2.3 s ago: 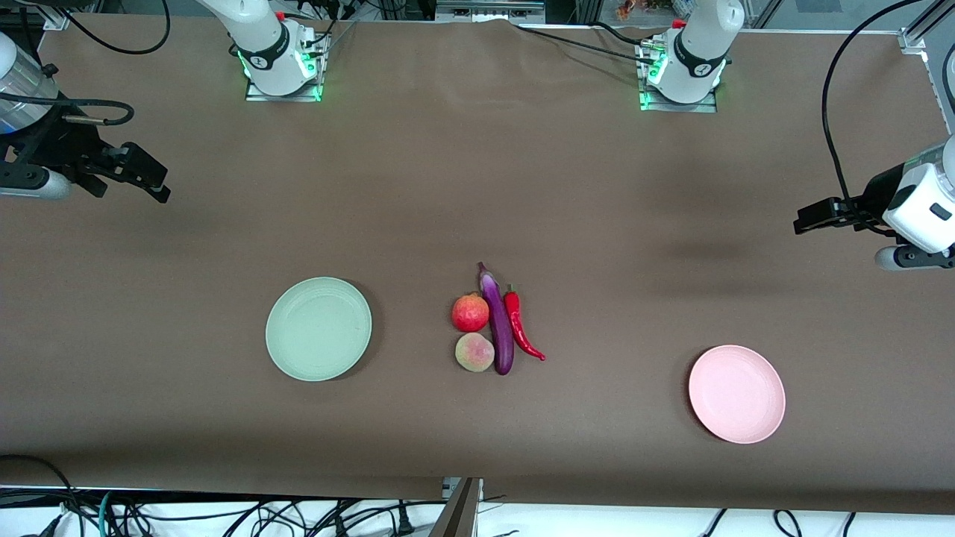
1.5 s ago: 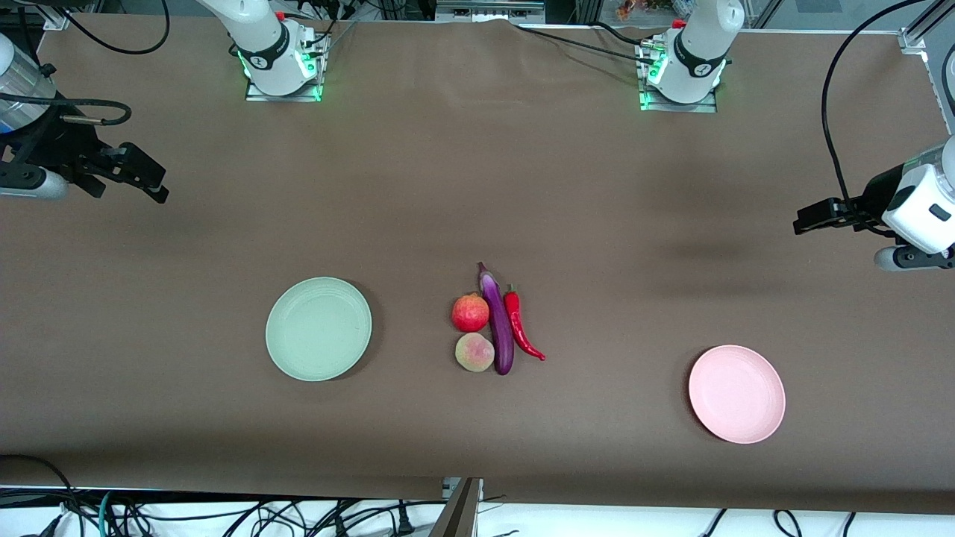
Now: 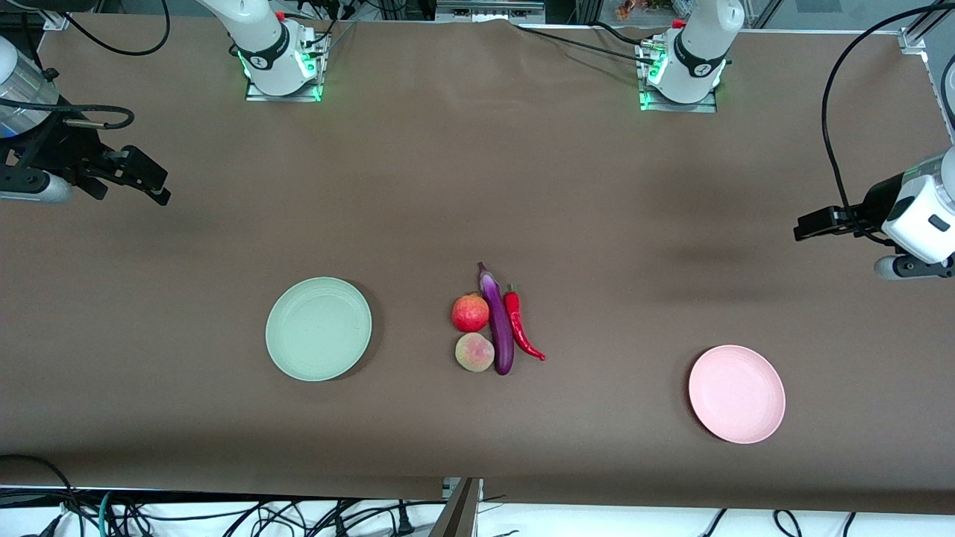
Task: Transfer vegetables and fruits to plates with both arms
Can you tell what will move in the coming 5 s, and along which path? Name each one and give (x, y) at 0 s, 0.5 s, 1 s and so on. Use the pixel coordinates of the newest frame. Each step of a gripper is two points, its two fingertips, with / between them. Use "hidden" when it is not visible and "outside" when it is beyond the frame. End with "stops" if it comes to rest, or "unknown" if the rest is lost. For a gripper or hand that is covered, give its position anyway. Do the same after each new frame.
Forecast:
robot's left gripper: (796, 235)/(851, 231) (769, 248)/(820, 245) (702, 288)/(748, 289) (649, 313)/(691, 312) (598, 321)/(639, 318) (554, 322)/(593, 314) (540, 330)/(577, 321) (532, 333)/(568, 325) (506, 316)/(542, 310) stops

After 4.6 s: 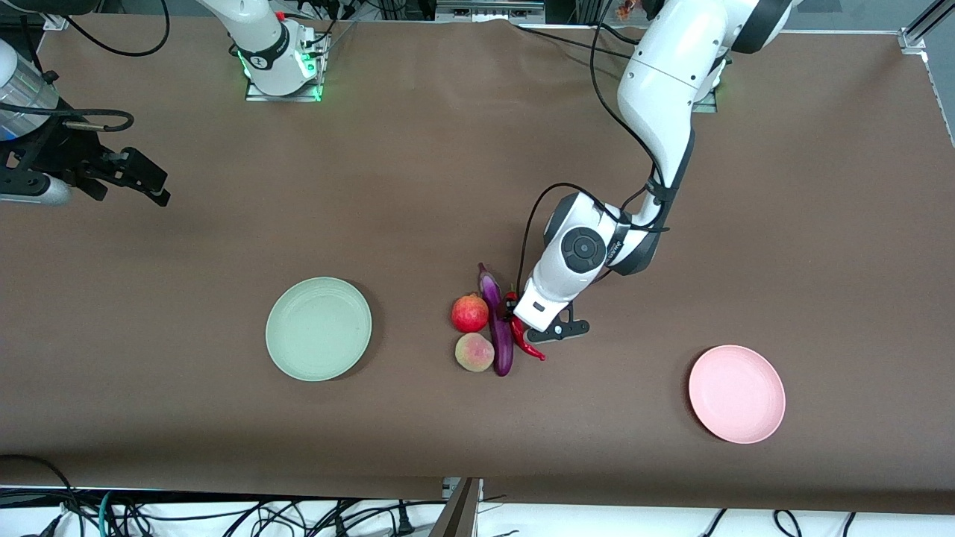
red chili pepper: (519, 327) (519, 327) (528, 328) (554, 333) (681, 349) (730, 351) (740, 356) (735, 368) (730, 380) (725, 392) (725, 392)
red pomegranate: (470, 313) (470, 313) (470, 313) (470, 313) (470, 313) (470, 313) (470, 313) (470, 314) (470, 314) (470, 315) (410, 318)
robot's left gripper: (505, 318)/(542, 312) (509, 320)/(546, 314) (517, 321)/(541, 317) (541, 328)/(551, 327) (666, 348)/(678, 349) (716, 344)/(728, 346) (728, 347)/(740, 349) (715, 370)/(727, 372) (708, 370)/(745, 376) (698, 376)/(737, 377) (621, 364)/(660, 361)
robot's right gripper: (106, 196)/(163, 201) (106, 196)/(163, 201) (101, 196)/(158, 202) (97, 196)/(155, 202) (110, 205)/(166, 211) (246, 268)/(294, 267) (352, 285)/(396, 280) (416, 308)/(457, 305) (446, 318)/(485, 316) (453, 320)/(485, 321) (410, 317)/(444, 320)

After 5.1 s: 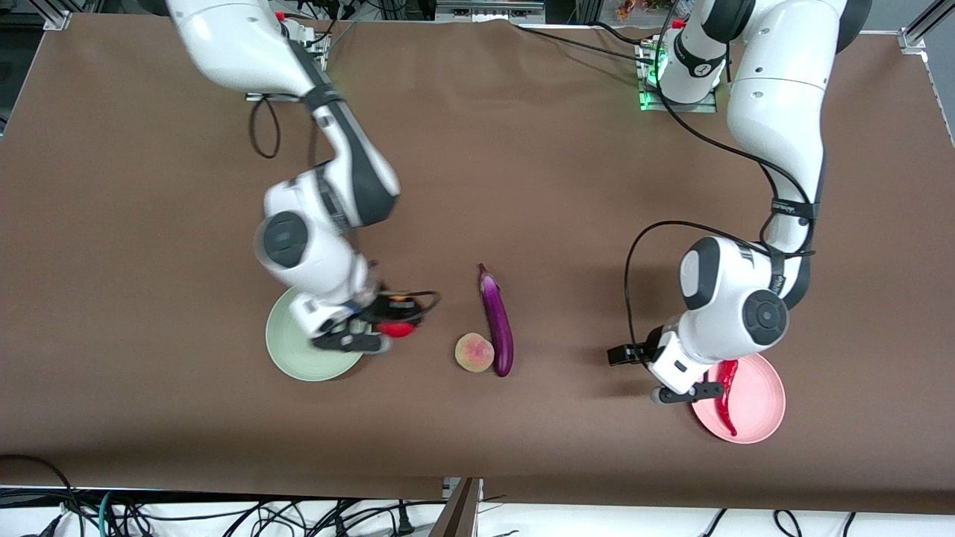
red chili pepper: (725, 392) (725, 392) (725, 392) (725, 392) (725, 392) (725, 392) (725, 392) (724, 391) (720, 388) (709, 382) (709, 382)
purple eggplant: (498, 321) (498, 321) (498, 321) (500, 322) (520, 332) (584, 357) (665, 374) (717, 371) (749, 373) (754, 380) (758, 380)
red pomegranate: (397, 319) (350, 328) (303, 337) (292, 342) stops
robot's left gripper: (611, 361)/(650, 357) (548, 340)/(587, 334) (503, 324)/(542, 319) (486, 315)/(524, 308) (499, 319)/(516, 316) (577, 353)/(593, 351) (664, 367)/(680, 368) (724, 367)/(740, 371) (744, 365)/(759, 369) (736, 367)/(775, 376) (736, 337)/(780, 345)
robot's right gripper: (379, 322)/(415, 323) (254, 345)/(288, 342) (266, 344)/(299, 340) (262, 339)/(302, 334) (323, 334)/(364, 335) (422, 336)/(460, 340) (450, 335)/(489, 339) (447, 348)/(484, 351) (452, 353)/(486, 355) (436, 362)/(443, 363) (456, 349)/(481, 351)

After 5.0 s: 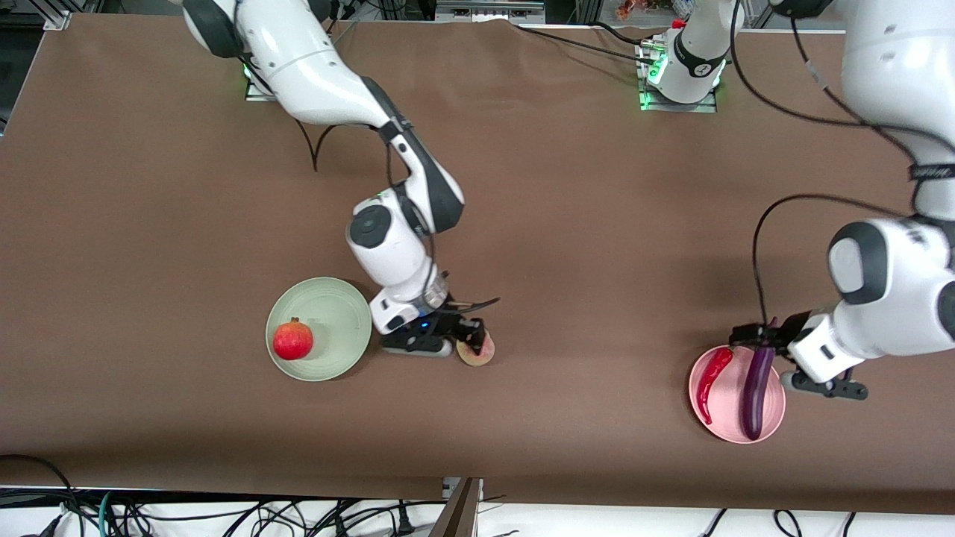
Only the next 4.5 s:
pale pink peach: (476, 348) (476, 348) (476, 349) (451, 354) (408, 355) (338, 340) (342, 330) (342, 323) stops
robot's left gripper: (732, 343)/(775, 350) (793, 281)/(848, 292) (819, 212)/(878, 213) (810, 188)/(868, 187) (804, 194)/(862, 193) (802, 198)/(861, 197) (803, 205)/(862, 205) stops
robot's right gripper: (452, 351)/(474, 353) (453, 347)/(491, 348) (451, 350)/(488, 350) (435, 359)/(465, 360) (383, 360)/(415, 358) (308, 345)/(341, 342) (268, 333)/(311, 332) (213, 308)/(259, 304) (99, 217)/(157, 216) (96, 201)/(154, 201)

